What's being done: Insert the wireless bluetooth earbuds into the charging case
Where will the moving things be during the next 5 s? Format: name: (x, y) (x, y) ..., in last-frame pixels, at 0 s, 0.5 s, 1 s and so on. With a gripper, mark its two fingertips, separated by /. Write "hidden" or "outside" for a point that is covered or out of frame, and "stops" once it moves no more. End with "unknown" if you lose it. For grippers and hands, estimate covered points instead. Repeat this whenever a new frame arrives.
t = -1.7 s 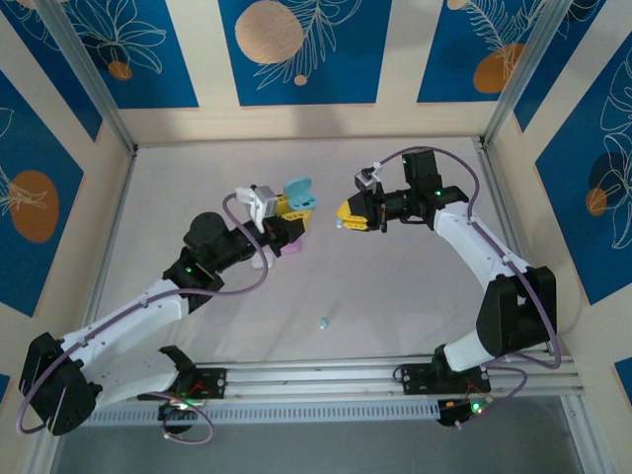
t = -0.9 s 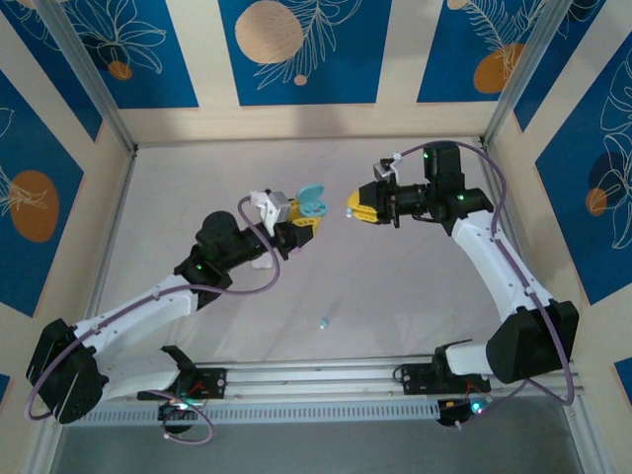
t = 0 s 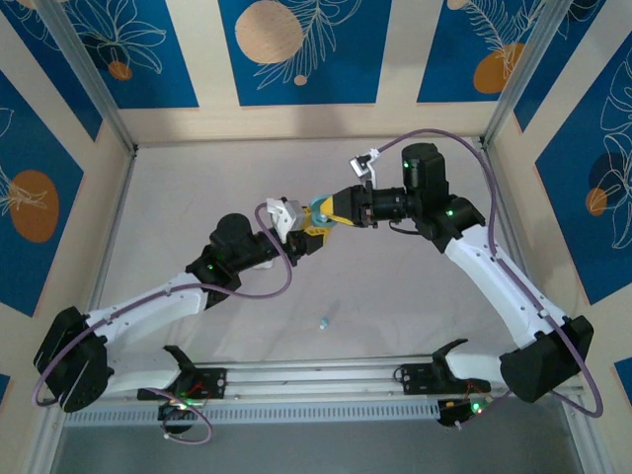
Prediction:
light blue charging case: (323, 211) (322, 211) (322, 210) (322, 210) (322, 210) (322, 208) (318, 202) (308, 194) (299, 191) stops
light blue earbud: (323, 217) (320, 217) (318, 217) (318, 216) (318, 216) (317, 214) (313, 209) (304, 203) (296, 199) stops
robot's left gripper: (323, 216)/(330, 227) (325, 216)/(331, 227) (324, 214)/(331, 225) (324, 213)/(331, 224) (324, 214)/(331, 224) (324, 214)/(331, 224) (320, 207)/(328, 218) (307, 198)/(315, 208) (299, 195)/(308, 206) stops
robot's right gripper: (322, 209)/(324, 211) (317, 210)/(319, 212) (313, 210)/(317, 210) (312, 211)/(318, 211) (315, 210)/(321, 210) (315, 209)/(324, 209) (324, 208)/(334, 208) (377, 210)/(389, 212) (348, 293)/(359, 298) (330, 324)/(340, 327) (322, 320)/(332, 323)

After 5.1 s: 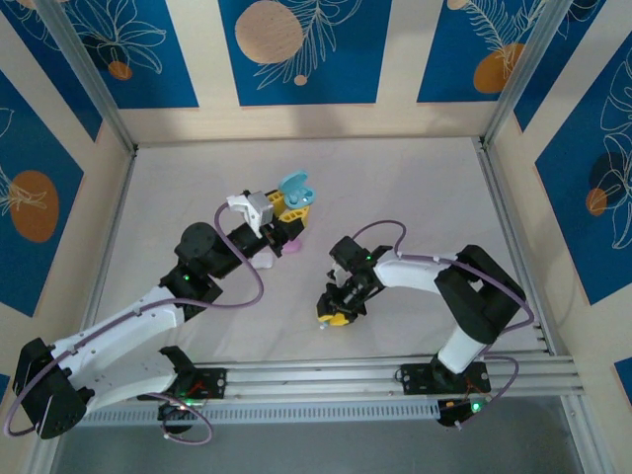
light blue earbud: (324, 323) (323, 323) (321, 324) (325, 319) (329, 315) (327, 314) (323, 315) (321, 315) (329, 300) (344, 286) (349, 292)
robot's right gripper: (321, 319)/(331, 322) (318, 319)/(328, 321) (316, 320)/(324, 322) (314, 321)/(322, 322) (325, 314)/(333, 314) (321, 312)/(330, 312) (319, 311)/(327, 311) (315, 313)/(324, 313) (320, 303)/(327, 303) (345, 281)/(351, 283) (346, 288)/(353, 289)

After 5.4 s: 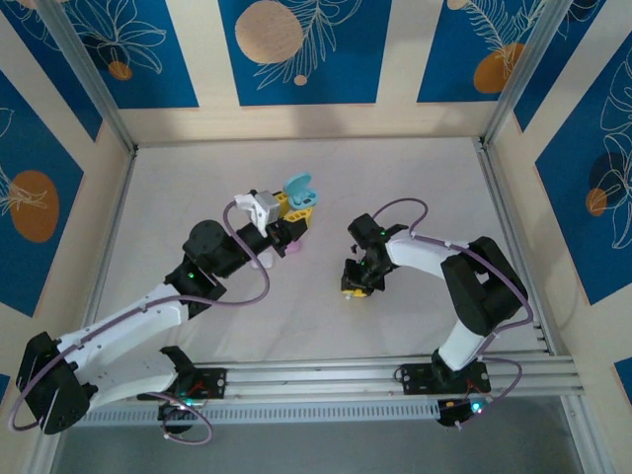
light blue charging case: (300, 192) (300, 192) (300, 193) (300, 194) (300, 195) (307, 201) (315, 207) (320, 211) (322, 212) stops
light blue earbud: (297, 200) (297, 201) (297, 202) (297, 202) (297, 202) (304, 208) (311, 214) (316, 218) (317, 219) stops
light blue earbud: (349, 295) (349, 296) (350, 296) (350, 296) (350, 296) (351, 266) (353, 235) (351, 218) (343, 218) (334, 219) (330, 220)
robot's left gripper: (301, 197)/(310, 207) (300, 197)/(309, 207) (303, 198)/(312, 209) (302, 200)/(311, 210) (301, 199)/(310, 209) (302, 201)/(310, 211) (313, 211)/(321, 221) (321, 218)/(329, 228) stops
robot's right gripper: (346, 291)/(353, 292) (348, 292)/(354, 293) (347, 292)/(354, 294) (346, 292)/(354, 294) (346, 293)/(354, 295) (350, 267)/(357, 269) (361, 224)/(367, 226) (344, 209)/(350, 211) (335, 213)/(341, 214) stops

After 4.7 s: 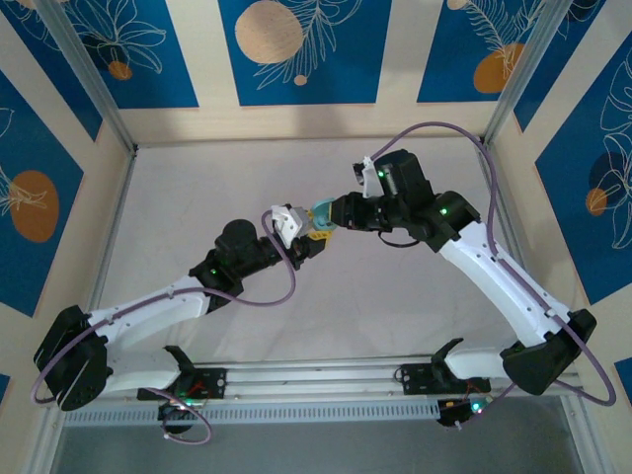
light blue charging case: (325, 214) (324, 214) (325, 213) (324, 211) (322, 206) (321, 202) (322, 201) (323, 203) (324, 207) stops
light blue earbud: (320, 221) (319, 221) (320, 220) (319, 217) (318, 213) (317, 209) (319, 207) (320, 209) (320, 213) stops
robot's left gripper: (324, 220)/(331, 230) (324, 220)/(331, 230) (324, 219)/(331, 229) (323, 216)/(331, 226) (323, 211)/(331, 221) (324, 207)/(331, 217) (325, 205)/(332, 216) (326, 207)/(333, 218) (326, 212)/(332, 223) stops
robot's right gripper: (331, 214)/(337, 214) (333, 216)/(340, 216) (329, 216)/(338, 215) (331, 213)/(338, 212) (328, 209)/(336, 205) (326, 205)/(337, 200) (327, 206)/(340, 200) (346, 191)/(363, 188) (329, 164)/(344, 168) (322, 166)/(338, 171) (322, 171)/(338, 175)

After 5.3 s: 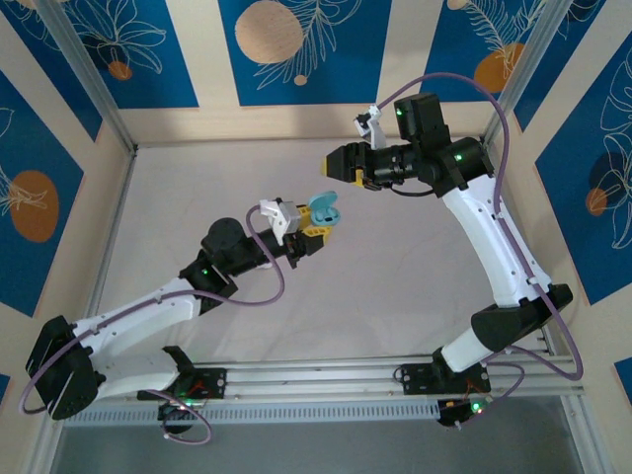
light blue charging case: (324, 209) (327, 212) (330, 211) (332, 210) (337, 217) (334, 246) (315, 266) stops
robot's left gripper: (324, 214)/(331, 226) (325, 214)/(332, 225) (326, 208)/(333, 220) (331, 207)/(338, 219) (325, 201)/(340, 225) (278, 200)/(305, 219) (255, 200)/(286, 213) (259, 203)/(291, 216) (242, 203)/(281, 214) (181, 226)/(220, 224) (179, 241)/(216, 241)
robot's right gripper: (322, 172)/(338, 177) (322, 193)/(336, 196) (334, 210)/(345, 217) (330, 208)/(333, 216) (342, 209)/(344, 213) (335, 248)/(339, 253) (309, 266)/(314, 270) (315, 261)/(330, 270) (363, 226)/(387, 234) (410, 234)/(437, 237) (395, 224)/(420, 221)

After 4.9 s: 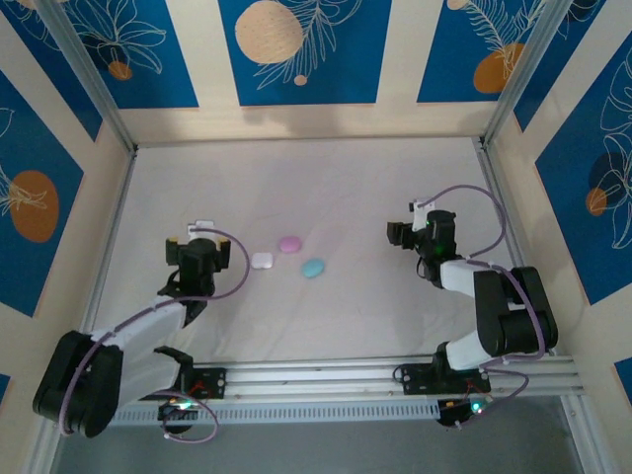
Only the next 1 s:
robot's left gripper: (179, 239)/(216, 239) (186, 231)/(221, 234) (180, 225)/(215, 224)

